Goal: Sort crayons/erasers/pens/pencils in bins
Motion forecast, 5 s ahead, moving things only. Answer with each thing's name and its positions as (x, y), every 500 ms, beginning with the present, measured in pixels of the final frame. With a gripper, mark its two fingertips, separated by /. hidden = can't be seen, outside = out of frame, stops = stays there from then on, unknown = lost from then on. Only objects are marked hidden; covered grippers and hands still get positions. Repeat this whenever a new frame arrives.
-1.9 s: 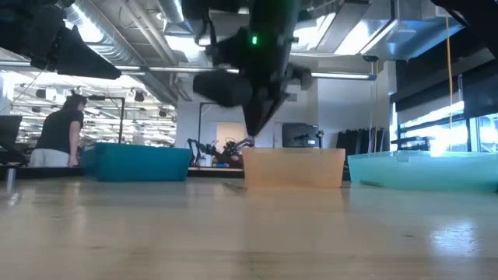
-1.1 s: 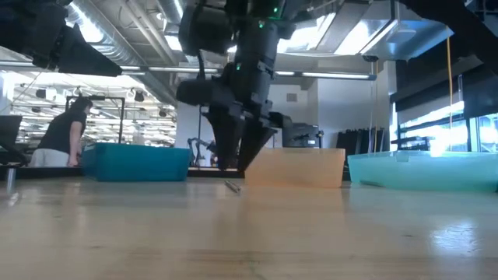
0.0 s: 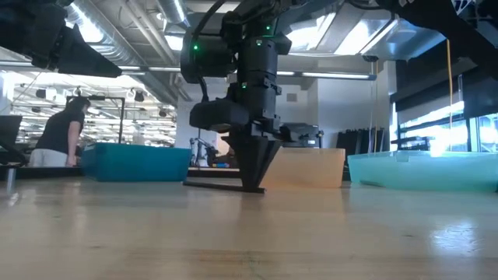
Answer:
thin dark pencil: (224, 187) (235, 149) (264, 116) hidden hidden hidden hidden hidden hidden hidden hidden
robot's left gripper: (118, 74)/(121, 73) (118, 74)/(121, 73) (118, 76)/(120, 75) (118, 76)/(121, 75) (119, 74)/(122, 73) (121, 76)/(124, 75) (161, 97)/(162, 99) (196, 71)/(197, 71) (203, 40)/(201, 35) (159, 28)/(158, 22) (153, 33)/(152, 28)
robot's right gripper: (258, 207)/(260, 207) (229, 144)/(230, 144) (291, 119)/(292, 119) (309, 167)/(310, 167) (282, 149)/(289, 146) (238, 95)/(247, 98) (234, 66)/(236, 73) (246, 50)/(244, 58) (252, 44)/(251, 50) (250, 36)/(249, 43) (253, 36)/(250, 43)

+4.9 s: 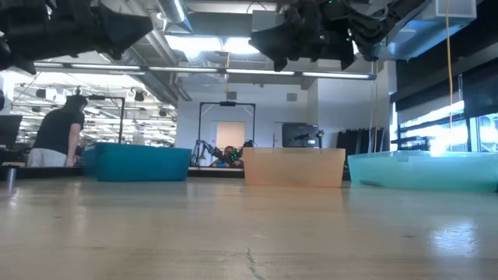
robot's left gripper: (154, 26)/(152, 21) (142, 29)/(141, 26) (139, 34)/(137, 31) (135, 29)/(133, 26) (135, 31)/(132, 27) (132, 29)/(128, 25) (133, 44)/(128, 40) (135, 45)/(131, 41) (134, 43)/(131, 39) stops
robot's right gripper: (249, 37)/(246, 43) (280, 26)/(278, 33) (333, 13)/(328, 20) (351, 21)/(346, 28) (372, 22)/(366, 30) (389, 22)/(382, 29) (395, 34)/(386, 42) (396, 21)/(387, 30) (420, 9)/(406, 19) outside outside

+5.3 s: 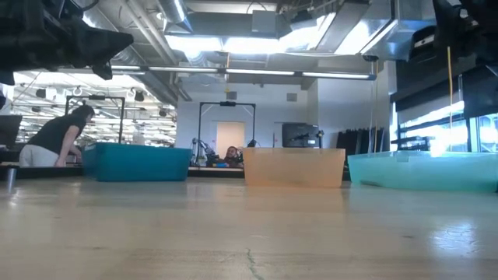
robot's left gripper: (133, 40)/(132, 40) (132, 33)/(132, 33) (129, 27)/(129, 27) (132, 42)/(132, 42) (133, 42)/(133, 42) (132, 58)/(132, 58) stops
robot's right gripper: outside outside outside (442, 1)/(425, 10) (430, 13)/(415, 22) (411, 30)/(409, 31) (412, 33)/(409, 35) stops

